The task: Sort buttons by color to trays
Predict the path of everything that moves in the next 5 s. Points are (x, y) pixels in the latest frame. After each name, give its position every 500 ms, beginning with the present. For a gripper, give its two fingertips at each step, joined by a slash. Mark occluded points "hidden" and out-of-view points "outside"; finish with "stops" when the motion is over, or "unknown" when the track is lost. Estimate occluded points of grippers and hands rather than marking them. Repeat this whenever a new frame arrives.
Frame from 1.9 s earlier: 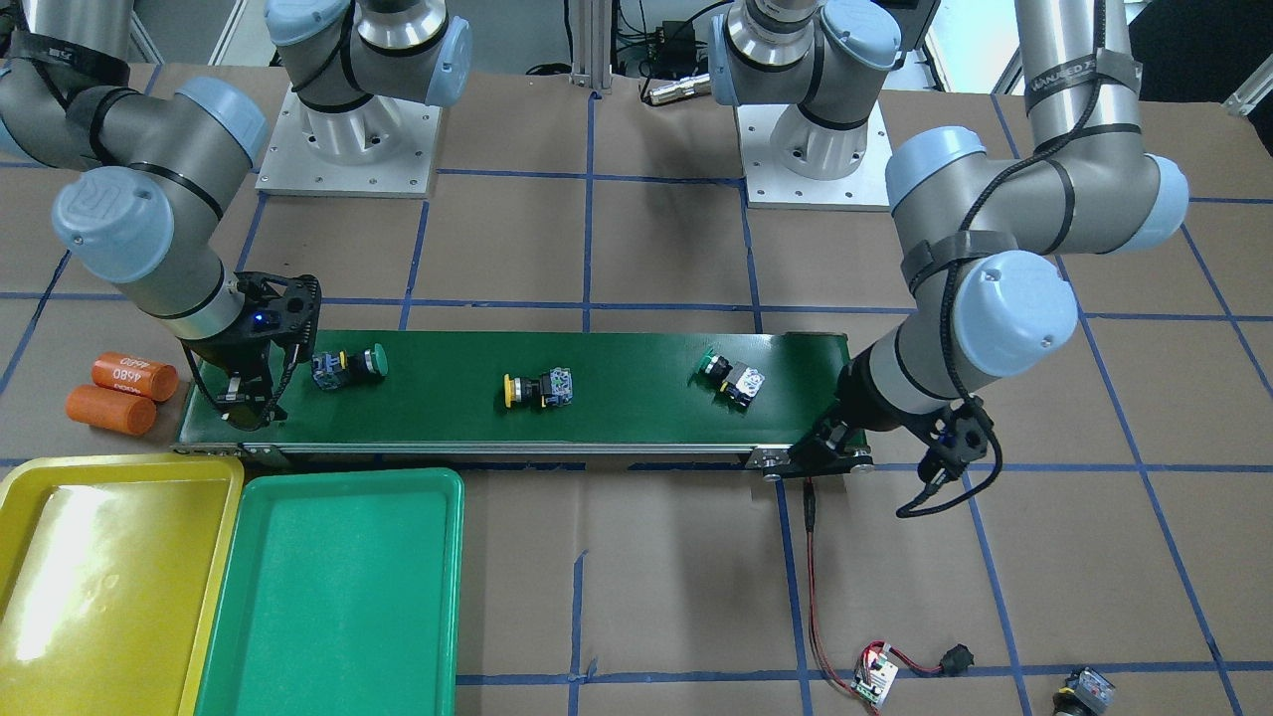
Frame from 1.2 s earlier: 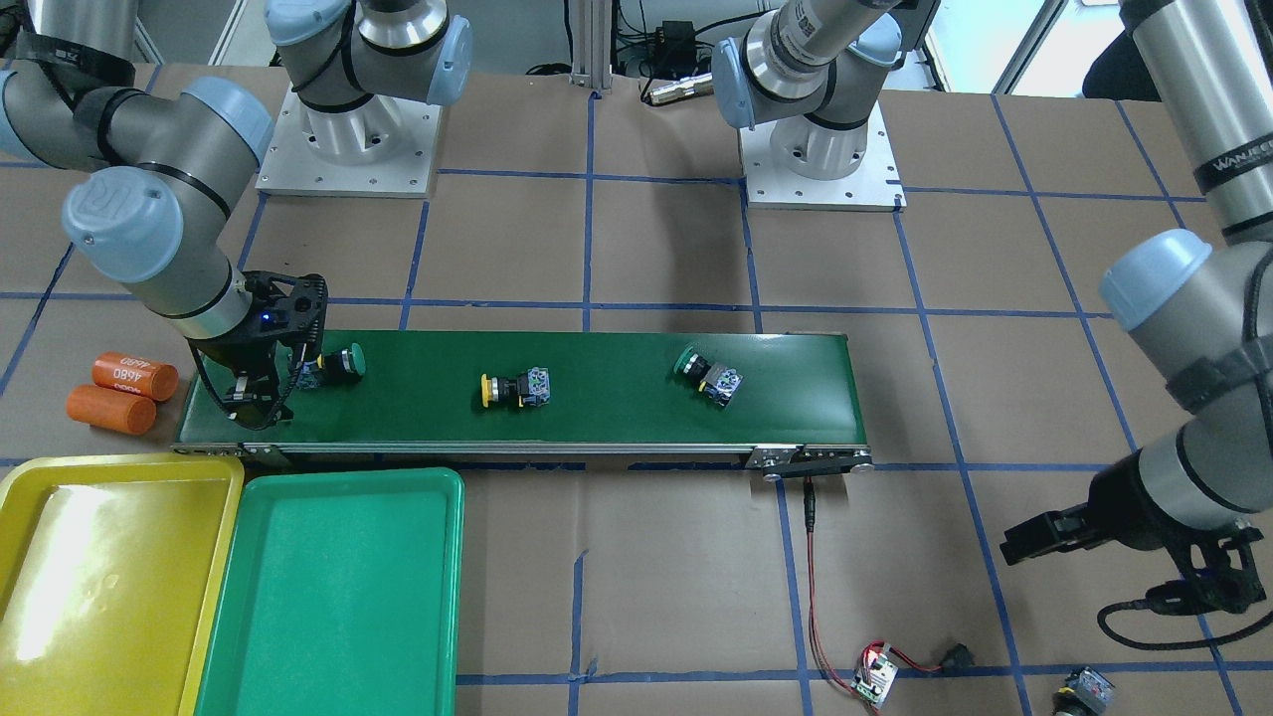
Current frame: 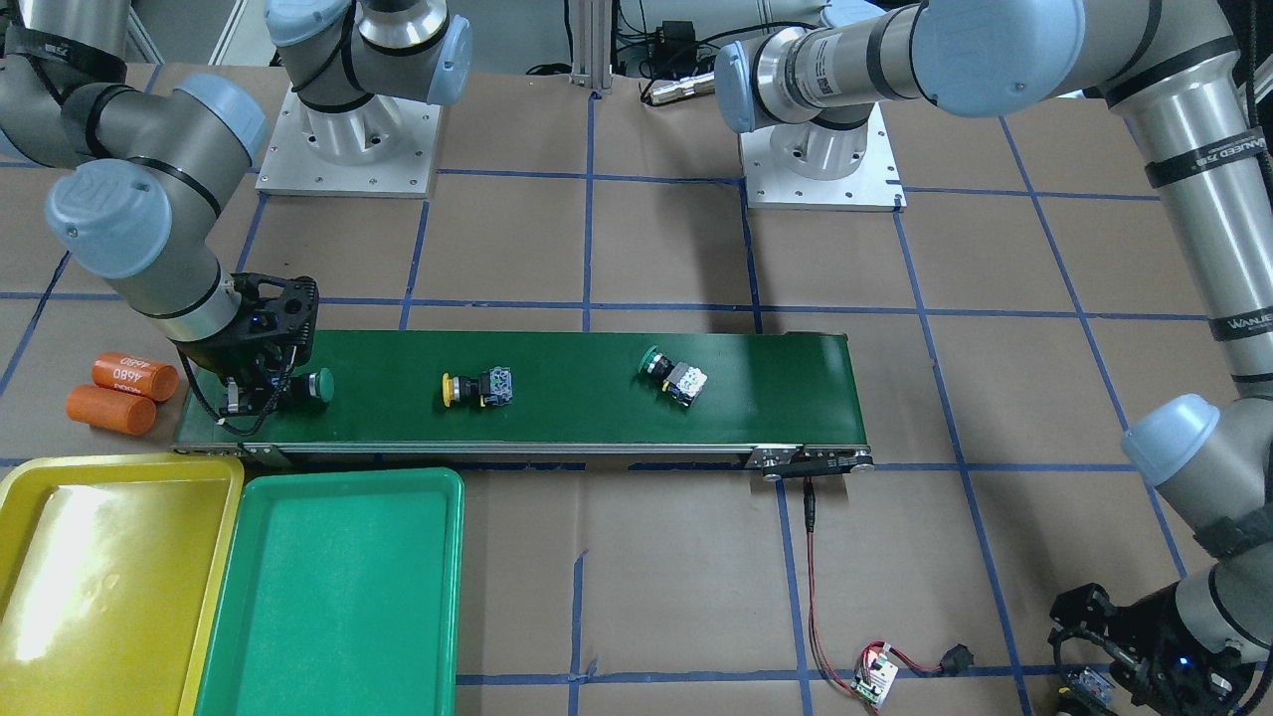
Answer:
green-capped push button: (298, 386) (291, 468) (284, 551) (279, 569) stops
yellow-capped push button: (477, 388) (461, 388) (445, 388) (428, 388) (412, 388) (396, 388) (381, 388) (366, 388) (351, 388) (338, 389) (317, 404)
green-capped push button: (672, 376) (657, 376) (641, 376) (626, 376) (610, 376) (596, 375) (581, 375) (567, 374) (551, 374) (535, 374) (519, 374)
yellow-capped push button: (1080, 698) (1080, 698) (1080, 698) (1076, 677) (1071, 651) (980, 575) (879, 492) (778, 410) (751, 401) (735, 402) (720, 402)
robot's left gripper: (1128, 695)/(1052, 640) (1132, 714)/(1056, 658) (1115, 714)/(1044, 659) (1083, 706)/(1045, 676) (1087, 669)/(1057, 638) (967, 531)/(947, 499) (846, 434)/(833, 402) (784, 411)/(776, 381) (782, 417)/(763, 364) (821, 396)/(779, 327) (879, 343)/(806, 279)
robot's right gripper: (283, 379)/(279, 404) (249, 457)/(245, 484) (273, 532)/(268, 581) (273, 475)/(265, 551) (298, 380)/(292, 449) (307, 347)/(302, 413) (300, 341)/(291, 407) (312, 342)/(302, 409) (334, 343)/(325, 409) (338, 356)/(331, 409) (323, 383)/(318, 412)

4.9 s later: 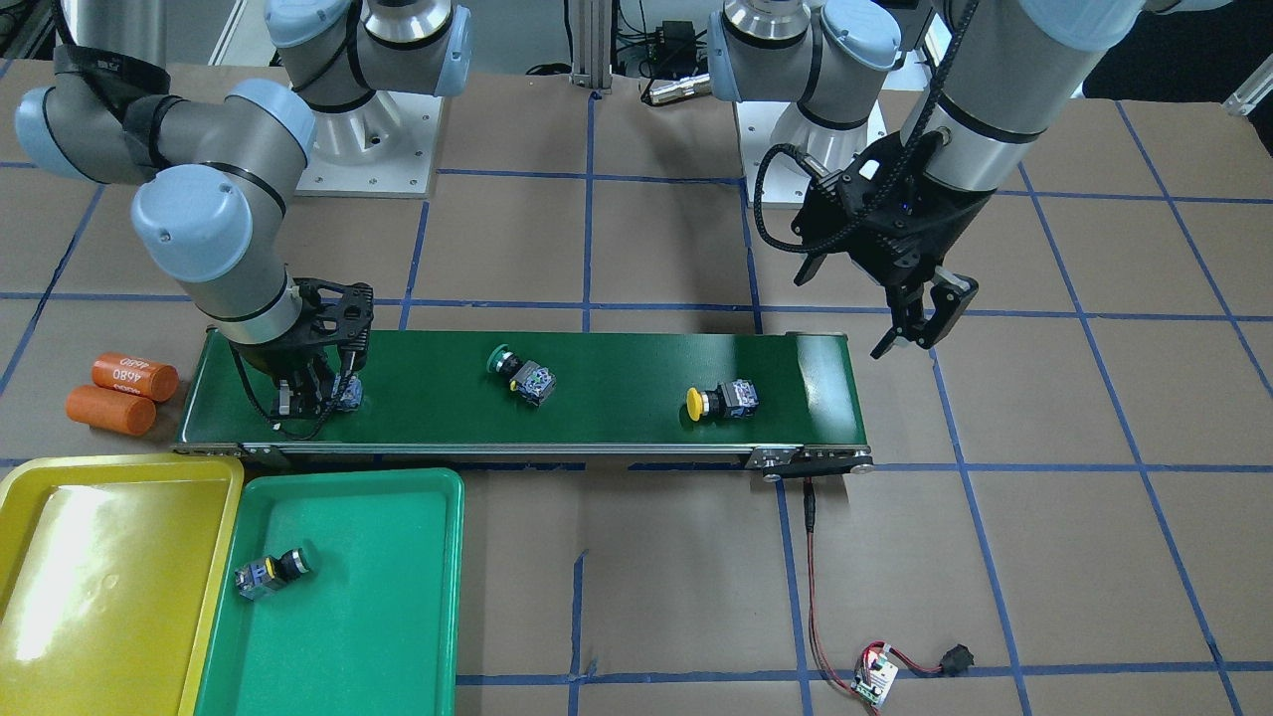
yellow-capped push button: (328, 392) (250, 485) (195, 546) (185, 549) stops
green-capped push button: (521, 374) (504, 374) (487, 374) (471, 374) (454, 374) (436, 374) (418, 374) (402, 374) (385, 374) (369, 374) (352, 374)
yellow-capped push button: (722, 402) (705, 402) (688, 402) (672, 402) (655, 402) (638, 402) (621, 402) (604, 402) (588, 402) (572, 402) (555, 402)
robot's left gripper: (873, 353)/(803, 287) (908, 302)/(817, 269) (919, 274)/(826, 265) (937, 274)/(842, 272) (941, 268)/(845, 266) (946, 256)/(852, 261) (960, 262)/(865, 269) (957, 267)/(862, 274) (920, 270)/(827, 271) stops
robot's right gripper: (326, 378)/(322, 408) (262, 460)/(253, 493) (191, 523)/(176, 566) (193, 467)/(166, 545) (256, 354)/(231, 423) (301, 317)/(273, 381) (325, 320)/(294, 383) (324, 321)/(292, 384) (326, 325)/(291, 388) (329, 330)/(293, 392) (335, 330)/(297, 391)

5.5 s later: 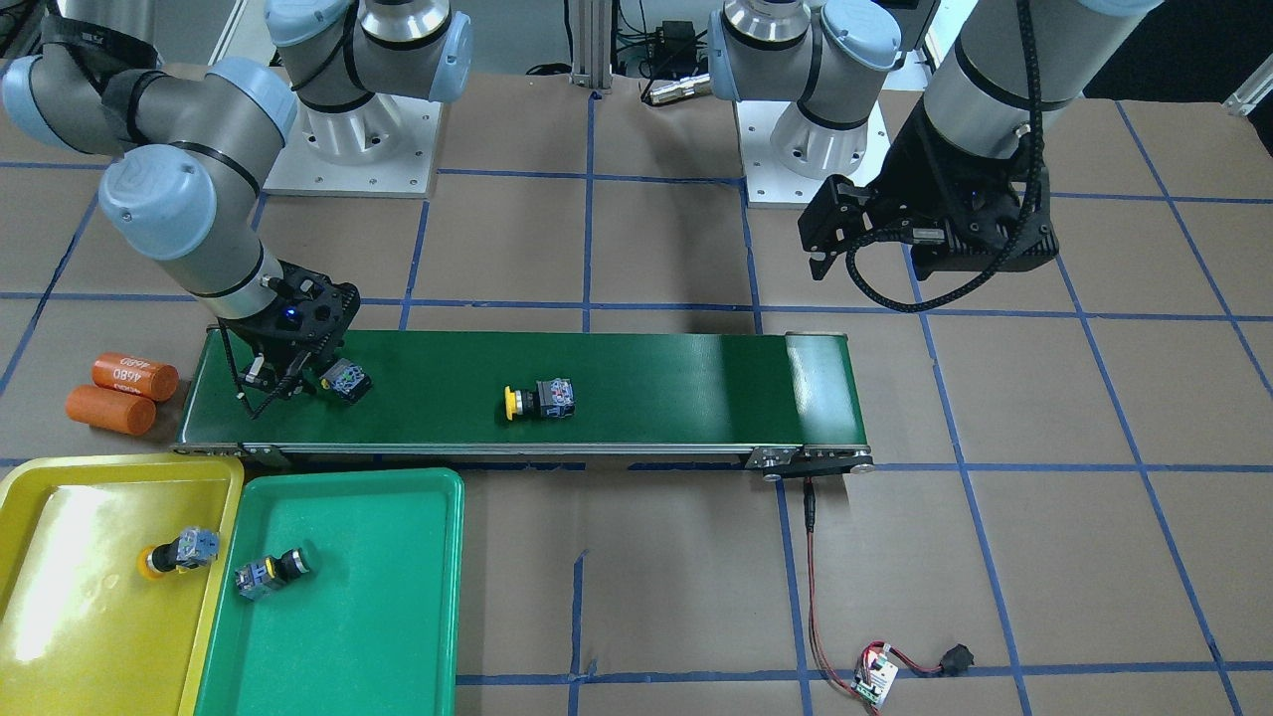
green-capped push button: (336, 374) (321, 426) (306, 478) (291, 530) (305, 513) stops
yellow-capped push button: (539, 402) (523, 401) (507, 400) (491, 400) (473, 400) (458, 400) (442, 400) (425, 400) (408, 400) (393, 400) (376, 400)
robot's right gripper: (337, 335)/(306, 389) (324, 355)/(311, 378) (276, 429)/(268, 456) (269, 520)/(269, 549) (264, 478)/(266, 547) (276, 371)/(278, 442) (288, 345)/(283, 412) (286, 350)/(279, 417) (291, 350)/(285, 417) (295, 349)/(289, 416) (317, 349)/(310, 415)

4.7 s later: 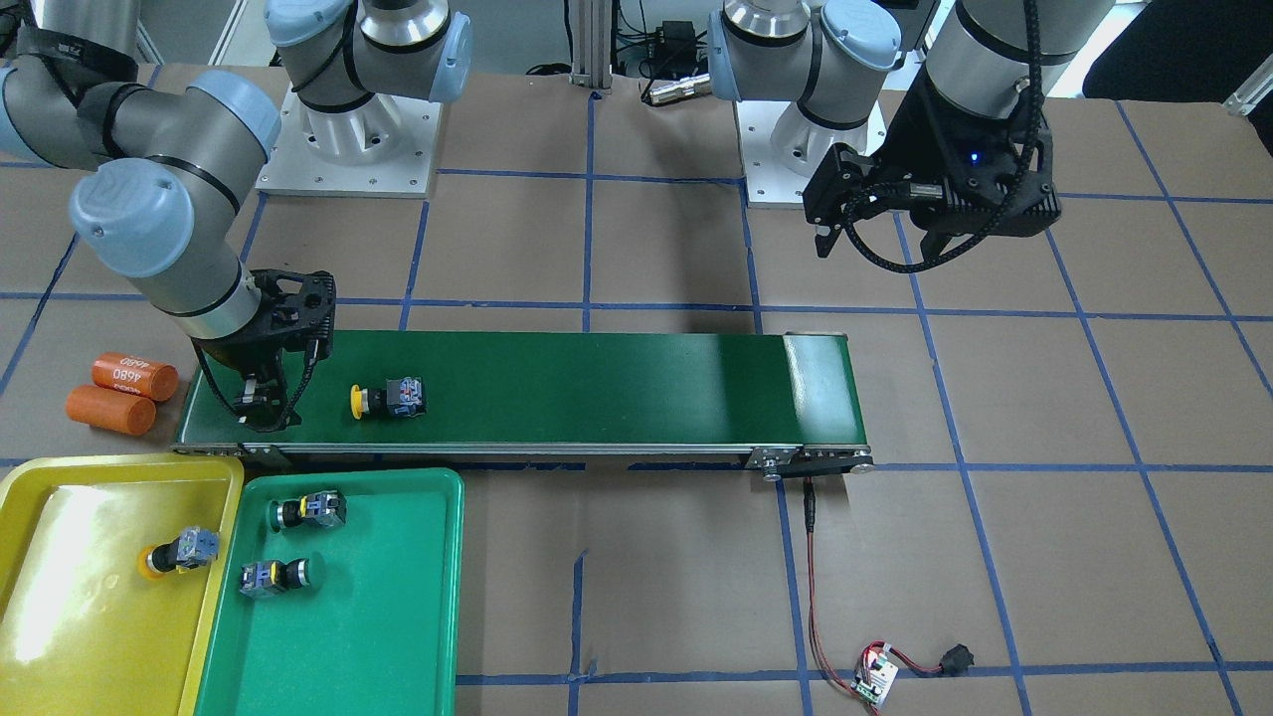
yellow-capped push button: (388, 400) (370, 400) (356, 399) (343, 403) (330, 414) (311, 430) (204, 521) stops
robot's right gripper: (300, 349)/(294, 416) (321, 349)/(313, 416) (323, 358)/(314, 425) (327, 362)/(320, 426) (324, 388)/(322, 417) (289, 435)/(284, 461) (195, 506)/(184, 534) (162, 500)/(144, 541) (137, 436)/(98, 514) (199, 363)/(151, 442) (256, 290)/(198, 370)

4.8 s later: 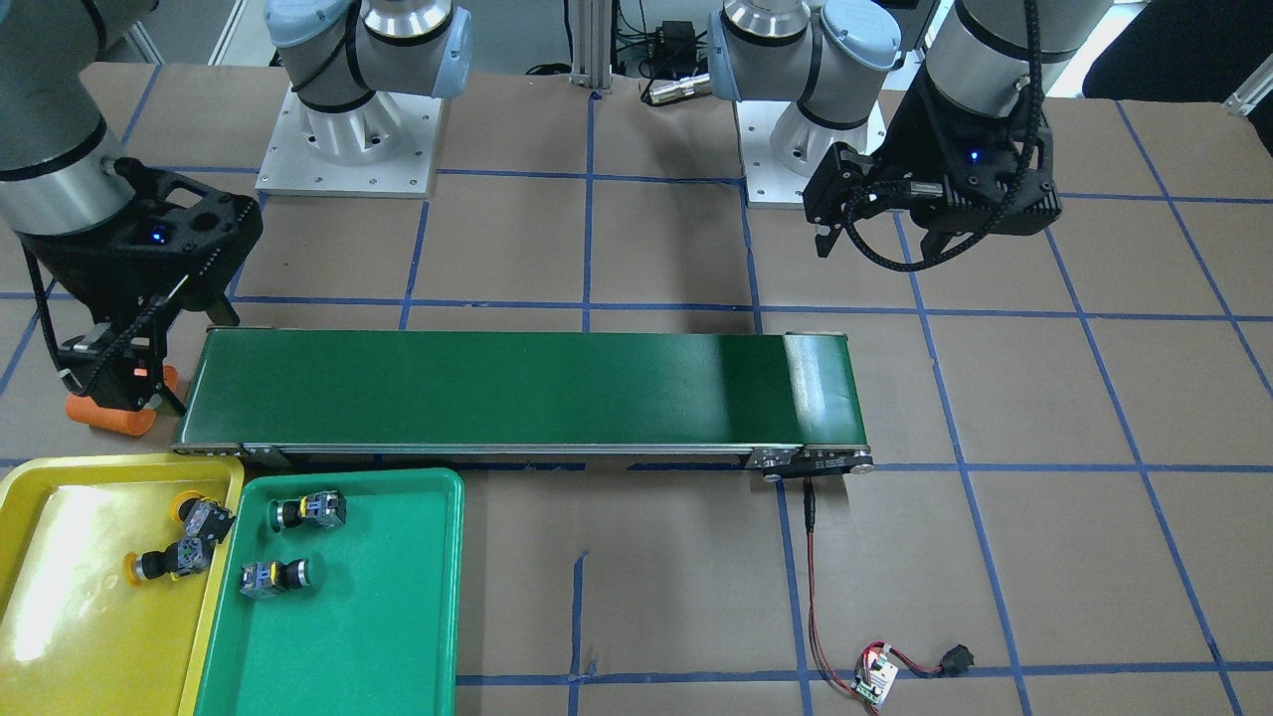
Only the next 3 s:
robot's right gripper: (229, 327)/(178, 408) (279, 254)/(199, 326) (287, 222)/(184, 279) (304, 232)/(188, 263) (322, 243)/(210, 241) (329, 242)/(225, 230) (332, 240)/(228, 228)

